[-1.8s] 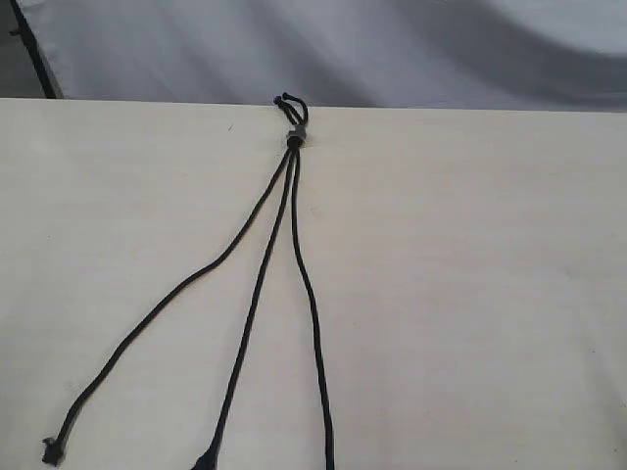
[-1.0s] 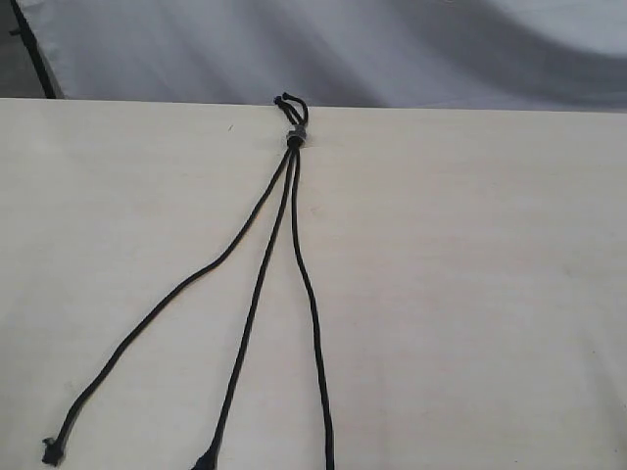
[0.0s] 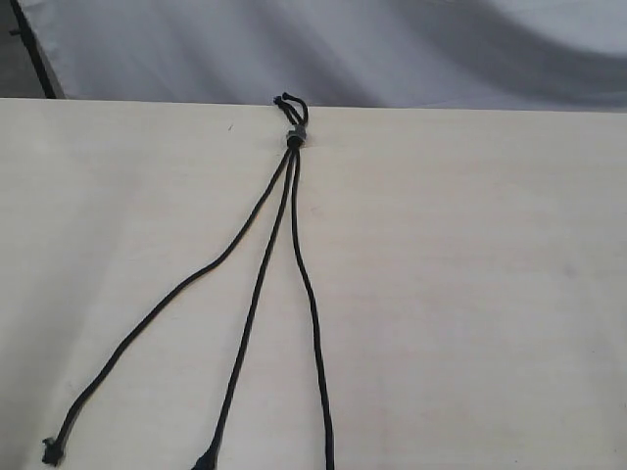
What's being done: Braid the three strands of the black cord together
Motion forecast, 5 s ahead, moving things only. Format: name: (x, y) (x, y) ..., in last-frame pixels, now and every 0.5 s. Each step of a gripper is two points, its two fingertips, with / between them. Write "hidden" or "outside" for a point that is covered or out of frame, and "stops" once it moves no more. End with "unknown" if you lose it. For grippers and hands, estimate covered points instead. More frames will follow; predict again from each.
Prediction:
black three-strand cord: (247, 292) (247, 292) (247, 292) (247, 292) (247, 292) (247, 292) (259, 281) (294, 257) (306, 258) (303, 274) (303, 274)
robot's left gripper: outside outside outside outside (22, 155)/(22, 155) (28, 160)/(28, 160) (28, 160)/(28, 160) (30, 158)/(30, 158) (32, 155)/(32, 155) (34, 152)/(35, 152) (188, 217)/(188, 217)
robot's right gripper: outside (420, 187)/(460, 169) (217, 265)/(217, 265) (433, 134)/(433, 134) (234, 315)/(263, 295) (213, 362)/(261, 331) (246, 299)/(248, 298) (466, 103)/(469, 102) (488, 246)/(490, 245) (464, 275)/(501, 267) (478, 165)/(528, 154)

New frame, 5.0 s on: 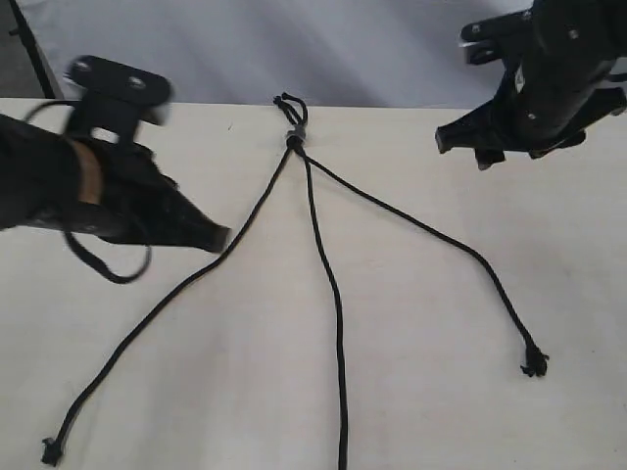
black three-strand cord: (303, 274) (303, 274) (297, 274) (288, 274) (271, 275) (253, 276) (243, 279) (261, 286) (256, 282) (251, 279) (262, 279)
robot's left gripper: (188, 217)/(188, 217) (329, 296)/(359, 320) (328, 336)/(362, 362) (339, 330)/(341, 332) (128, 72)/(130, 74) (99, 246)/(101, 247) (128, 305)/(129, 305) (207, 352)/(208, 353) (109, 235)/(110, 235) (140, 312)/(141, 312) (238, 346)/(239, 347)
robot's right gripper: (478, 165)/(528, 154) (481, 141)/(531, 128) (480, 140)/(530, 127) (477, 136)/(527, 124) (473, 131)/(522, 119) (472, 130)/(522, 118) (471, 129)/(521, 118) (471, 129)/(521, 117) (466, 130)/(516, 123) (424, 131)/(472, 123) (423, 130)/(472, 120)

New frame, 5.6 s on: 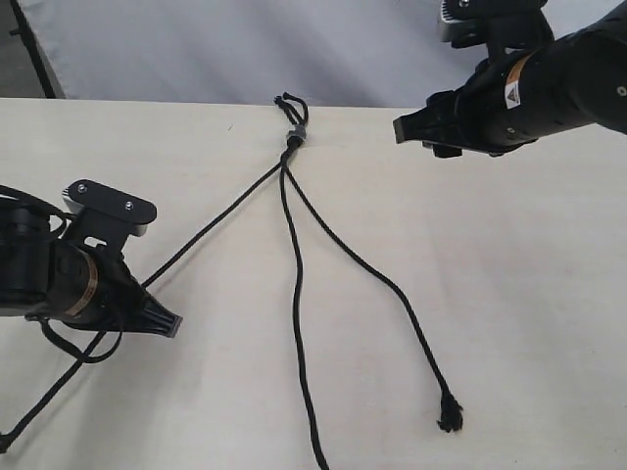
black three-strand cord: (276, 278) (275, 277) (274, 276) (281, 264) (296, 263) (271, 267) (251, 264) (268, 258) (270, 264) stops
robot's left gripper: (126, 302)/(128, 303) (90, 237)/(136, 253) (88, 153)/(88, 153) (92, 151)/(93, 152) (97, 150)/(97, 150) (98, 150)/(98, 150) (99, 150)/(99, 150) (108, 152)/(108, 152) (147, 151)/(147, 151) (185, 227)/(205, 235) (276, 319)/(309, 343)
robot's right gripper: (424, 137)/(473, 128) (326, 232)/(373, 213) (283, 363)/(326, 335) (313, 280)/(314, 279) (442, 262)/(442, 262) (346, 335)/(347, 335) (330, 200)/(331, 199) (454, 210)/(455, 210) (441, 252)/(449, 251) (426, 187)/(491, 167) (426, 157)/(493, 137)

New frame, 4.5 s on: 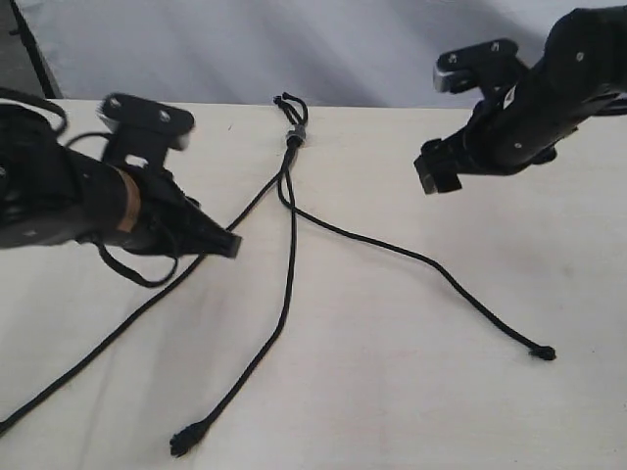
black three-strand cord: (272, 266) (272, 266) (267, 266) (246, 254) (286, 265) (306, 264) (304, 258) (304, 262) (304, 264) (306, 265) (321, 263)
robot's left gripper: (185, 227)/(205, 235) (276, 319)/(309, 343) (286, 332)/(288, 334) (163, 207)/(164, 208) (172, 283)/(174, 284) (255, 230)/(256, 231) (188, 243)/(189, 244) (172, 261)/(208, 276) (117, 106)/(118, 106) (94, 100)/(95, 101) (95, 99)/(95, 100)
robot's right gripper: (426, 187)/(491, 167) (426, 157)/(493, 137) (426, 157)/(493, 137) (425, 156)/(492, 136) (423, 151)/(490, 132) (422, 147)/(489, 129) (423, 150)/(490, 132) (411, 186)/(477, 171) (288, 339)/(340, 289) (303, 369)/(320, 351) (320, 319)/(321, 318)

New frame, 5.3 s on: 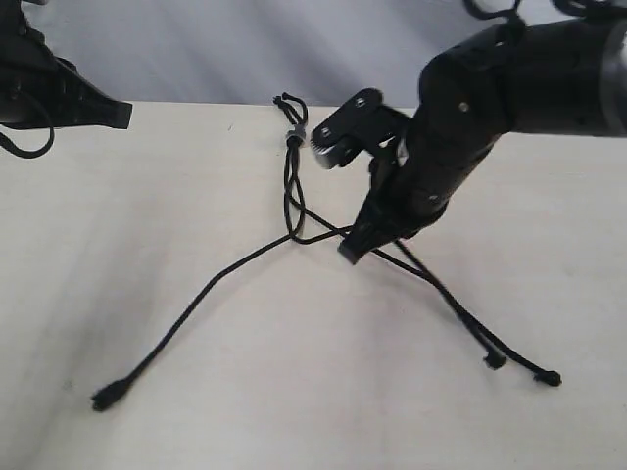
black three-strand cord: (335, 260) (350, 267) (353, 278) (315, 292) (312, 293) (312, 293) (312, 294) (320, 284) (325, 277) (337, 285) (343, 280)
robot's left gripper: (95, 99)/(95, 100) (94, 101)/(95, 102) (94, 102)/(95, 102) (92, 107)/(93, 107) (201, 181)/(201, 181) (321, 347)/(355, 381) (332, 382)/(355, 406) (309, 296)/(311, 298) (253, 291)/(254, 292) (356, 388)/(357, 390) (290, 288)/(292, 289)
robot's right gripper: (379, 237)/(379, 236) (432, 261)/(433, 260) (436, 304)/(436, 303) (342, 285)/(342, 285) (463, 224)/(463, 224) (470, 188)/(470, 188) stops

